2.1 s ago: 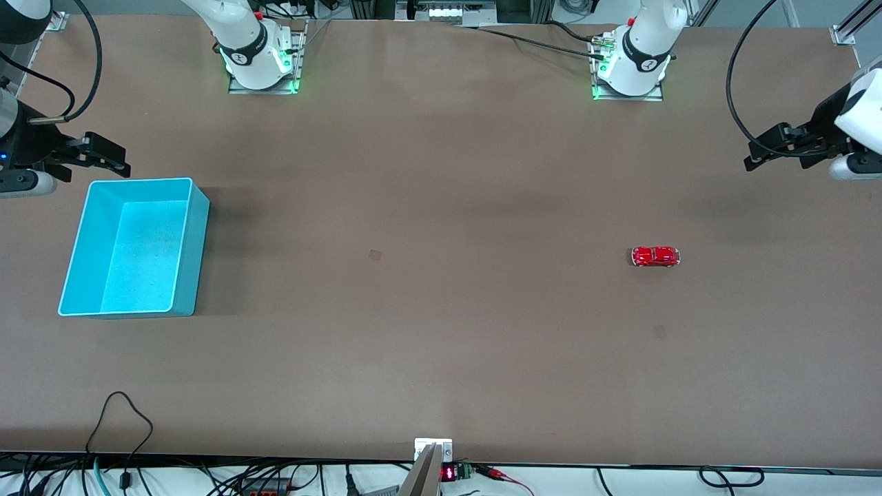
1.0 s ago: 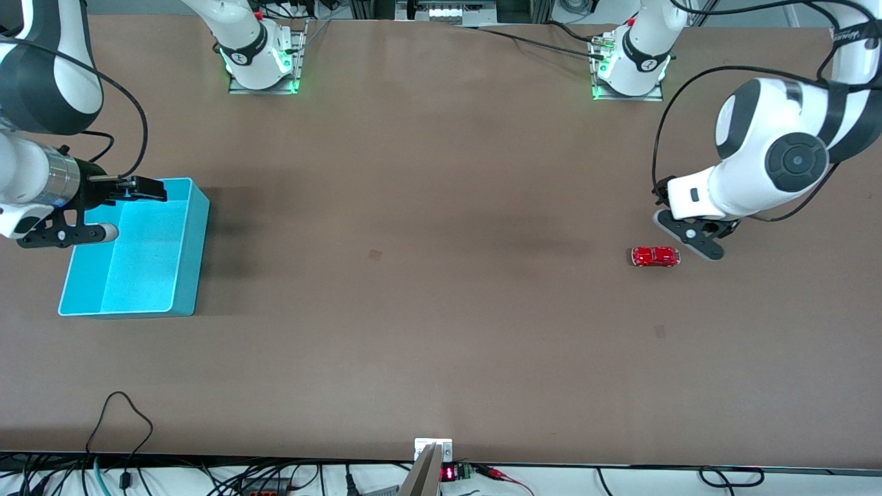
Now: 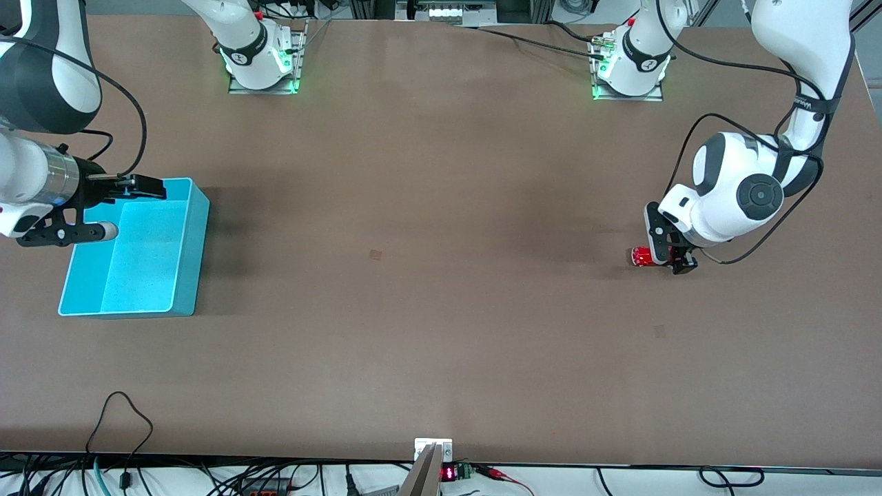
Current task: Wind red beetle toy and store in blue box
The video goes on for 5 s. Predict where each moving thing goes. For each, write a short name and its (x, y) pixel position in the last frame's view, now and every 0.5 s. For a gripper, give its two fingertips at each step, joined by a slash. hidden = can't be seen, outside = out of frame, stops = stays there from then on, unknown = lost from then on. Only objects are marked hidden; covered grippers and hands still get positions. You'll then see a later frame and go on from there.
red beetle toy car: (655, 256) (655, 256) (655, 256) (654, 256) (654, 254) (653, 254) (659, 254) (673, 253) (674, 253) (676, 253) (644, 253)
robot's left gripper: (660, 227)/(667, 263) (660, 230)/(667, 264) (656, 233)/(661, 266) (654, 239)/(658, 261) (655, 243)/(657, 259) (655, 243)/(657, 259) (660, 243)/(662, 259) (678, 243)/(680, 259) (713, 244)/(715, 260) (734, 234)/(736, 259) (749, 229)/(746, 268)

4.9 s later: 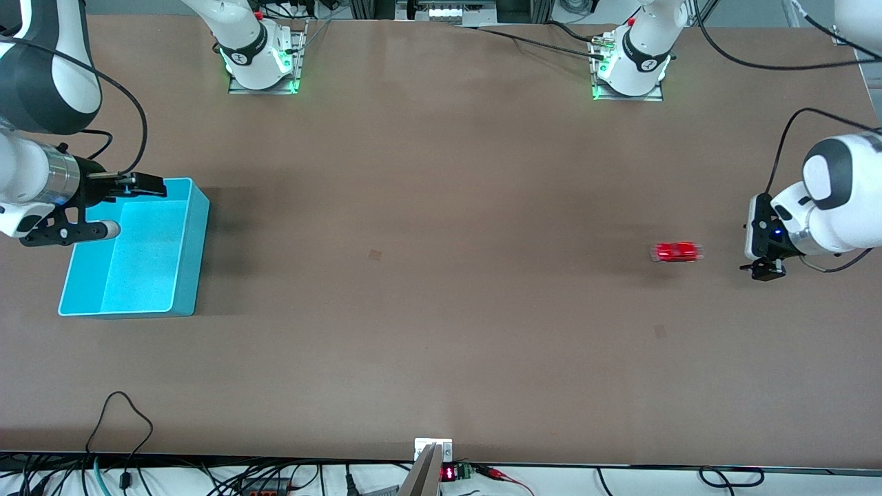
red beetle toy car: (677, 252) (496, 254) (284, 256) (240, 254) stops
robot's left gripper: (747, 229)/(744, 267) (723, 236)/(727, 277) (689, 269)/(714, 308) (710, 269)/(756, 291) (748, 231)/(802, 232) (758, 220)/(812, 219) (756, 218)/(809, 217) (755, 204)/(807, 203) (748, 196)/(800, 194) (753, 185)/(806, 184) (754, 184)/(806, 183)
robot's right gripper: (116, 197)/(162, 192) (116, 197)/(162, 192) (116, 197)/(162, 192) (115, 196)/(162, 191) (128, 199)/(172, 193) (155, 203)/(196, 197) (195, 217)/(230, 196) (196, 231)/(218, 198) (211, 246)/(219, 210) (226, 258)/(228, 224) (237, 262)/(237, 229)

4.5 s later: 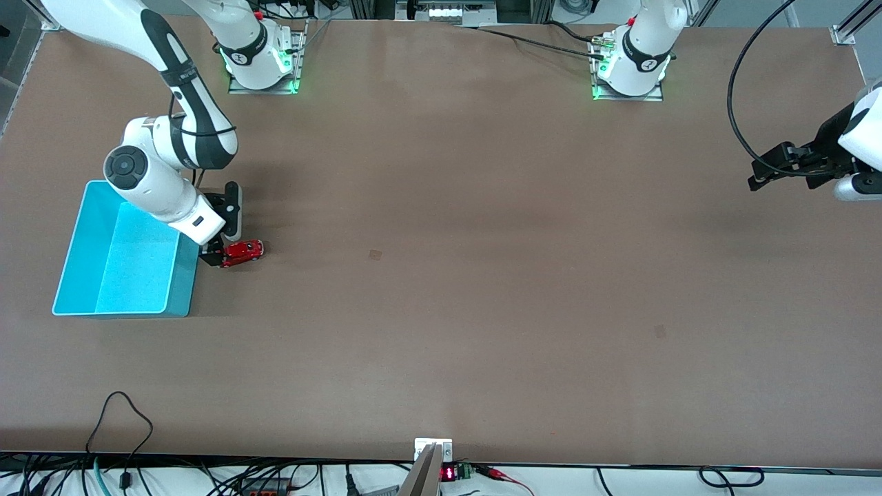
red beetle toy car: (240, 254) (240, 254) (240, 254) (234, 251) (201, 246) (151, 229) (143, 217) (146, 216) (152, 218) (159, 219) (161, 219)
robot's right gripper: (227, 259)/(228, 225) (237, 262)/(238, 229) (242, 262)/(242, 234) (240, 260)/(243, 244) (206, 256)/(217, 239) (138, 236)/(156, 227) (136, 217)/(154, 214) (138, 221)/(155, 219) (141, 221)/(158, 221) (123, 223)/(156, 223) (71, 236)/(113, 234)

